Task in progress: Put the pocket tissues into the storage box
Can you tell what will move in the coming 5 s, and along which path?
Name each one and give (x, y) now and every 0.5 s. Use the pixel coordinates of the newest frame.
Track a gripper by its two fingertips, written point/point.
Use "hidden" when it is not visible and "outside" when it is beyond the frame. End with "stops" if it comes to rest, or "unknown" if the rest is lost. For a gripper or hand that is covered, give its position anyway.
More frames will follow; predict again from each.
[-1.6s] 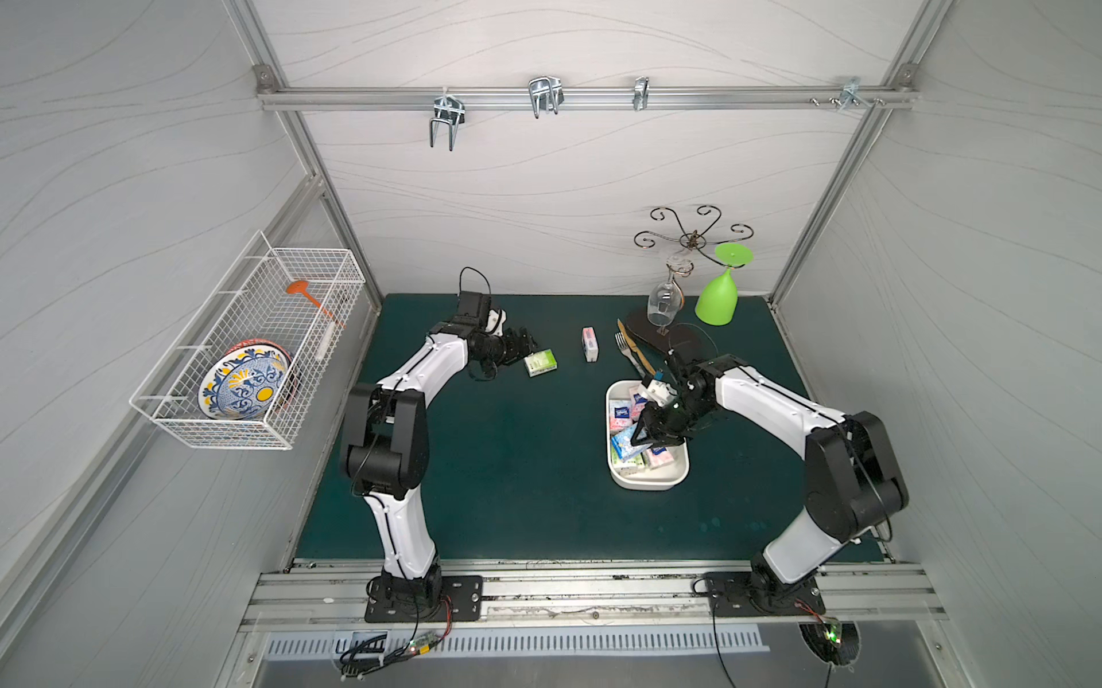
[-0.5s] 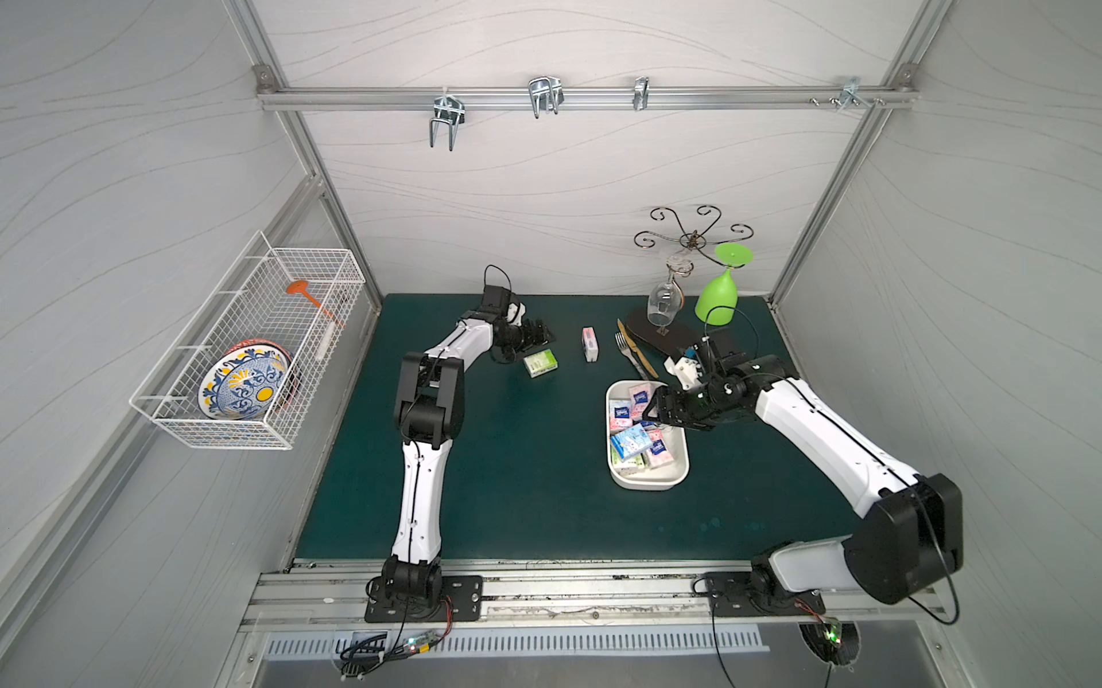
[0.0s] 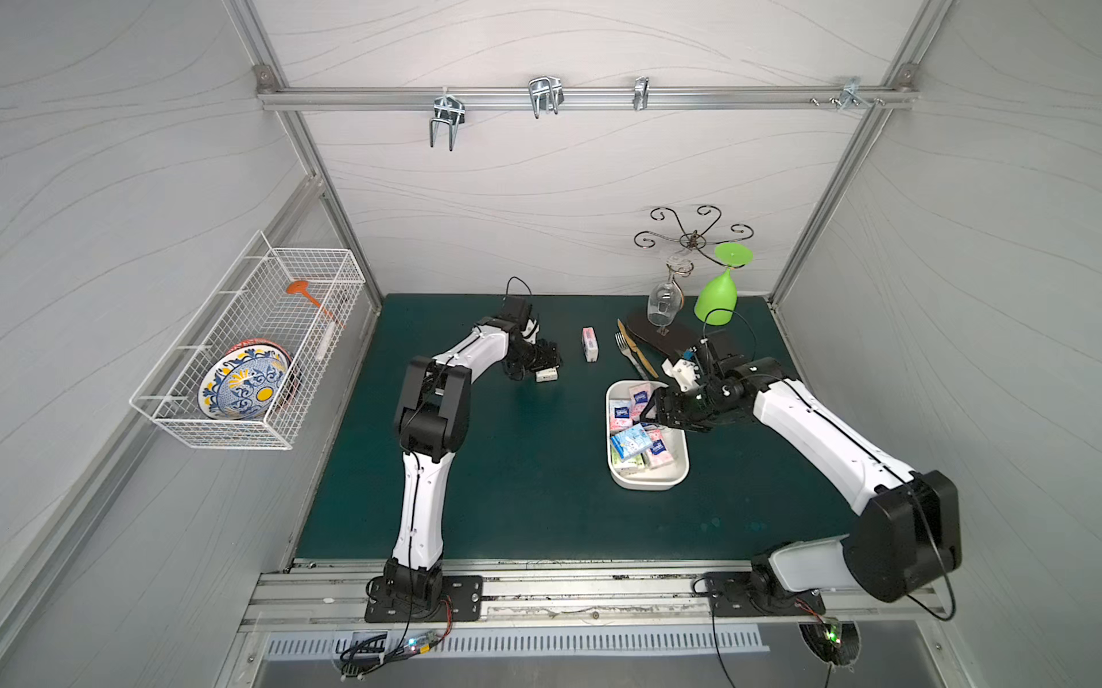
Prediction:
green pocket tissue pack: (544, 366) (544, 367) (544, 368) (545, 369) (550, 372) (565, 380) (605, 400) (618, 404) hidden hidden (620, 409)
robot's left gripper: (534, 372)/(564, 364) (534, 367)/(566, 372) (527, 366)/(560, 370) (535, 367)/(558, 369) (539, 369)/(556, 371) (562, 382)/(581, 379) (606, 400)/(625, 396) (624, 414)/(644, 412) (615, 418)/(646, 415) (607, 399)/(649, 396) (560, 362)/(598, 352)
robot's right gripper: (641, 418)/(668, 424) (642, 418)/(669, 424) (643, 420)/(670, 426) (645, 419)/(673, 425) (649, 417)/(676, 423) (661, 416)/(689, 426) (673, 417)/(701, 428) stops

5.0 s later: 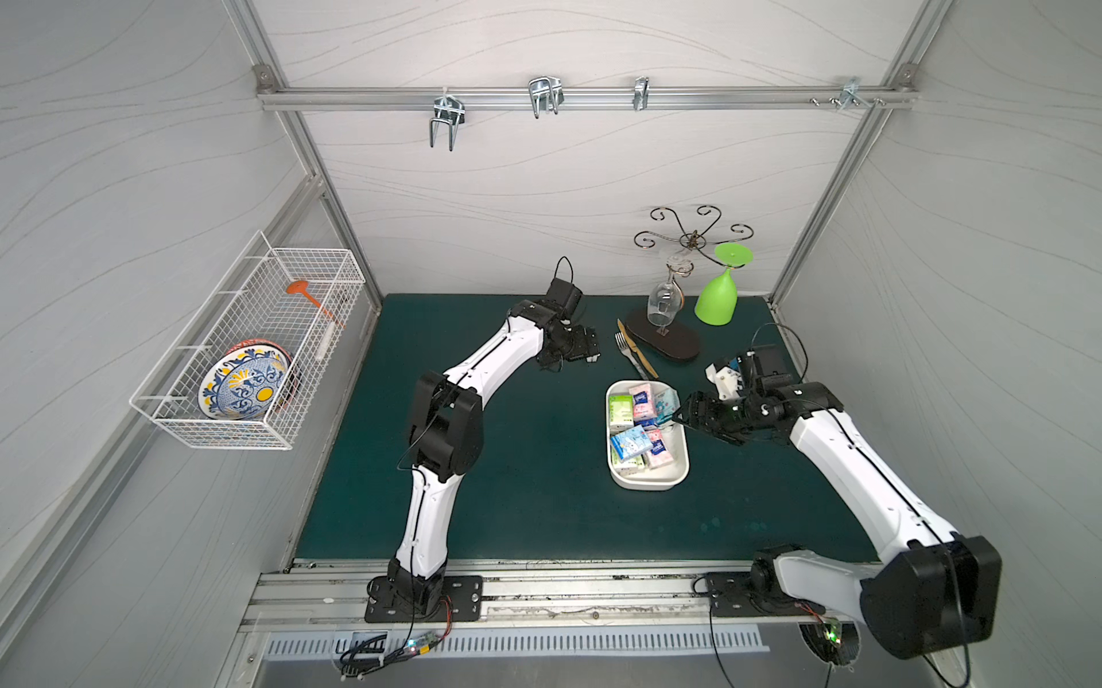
pink pocket tissue pack: (589, 344) (588, 345) (588, 347) (584, 352) (581, 362) (591, 377) (607, 392) (611, 394) (650, 411) (674, 429) (679, 441)
robot's left gripper: (560, 362)/(598, 352) (567, 357)/(601, 349) (576, 352)/(602, 345) (587, 347)/(593, 345) (575, 358)/(581, 356) (591, 390)/(595, 388) (604, 392)/(605, 389) (608, 399)/(610, 396) (587, 400)/(607, 383) (551, 410)/(585, 400) (563, 425)/(598, 417)
robot's right gripper: (674, 417)/(701, 429) (670, 419)/(697, 431) (673, 418)/(700, 431) (673, 417)/(700, 429) (655, 407)/(677, 420) (631, 395)/(646, 406) (623, 391)/(631, 399) (619, 387)/(620, 389) (650, 395)/(654, 397) (693, 439)/(701, 441) (686, 432)/(695, 433)

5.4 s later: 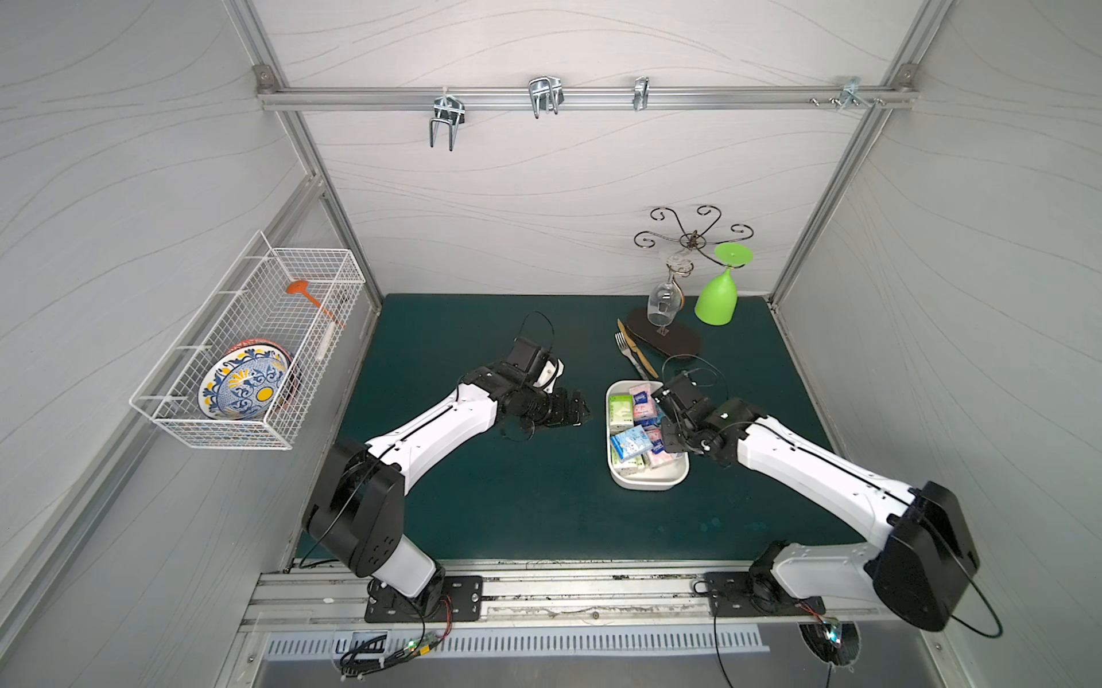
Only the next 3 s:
robot's left gripper: (555, 423)/(592, 417) (551, 419)/(589, 413) (545, 416)/(584, 412) (496, 390)/(538, 384) (416, 412)/(459, 405) (419, 404)/(460, 395) (418, 398)/(459, 390)
robot's right gripper: (677, 431)/(686, 430) (672, 429)/(682, 427) (664, 434)/(685, 429) (672, 410)/(709, 409) (722, 395)/(755, 404) (699, 393)/(739, 396) (698, 388)/(737, 390)

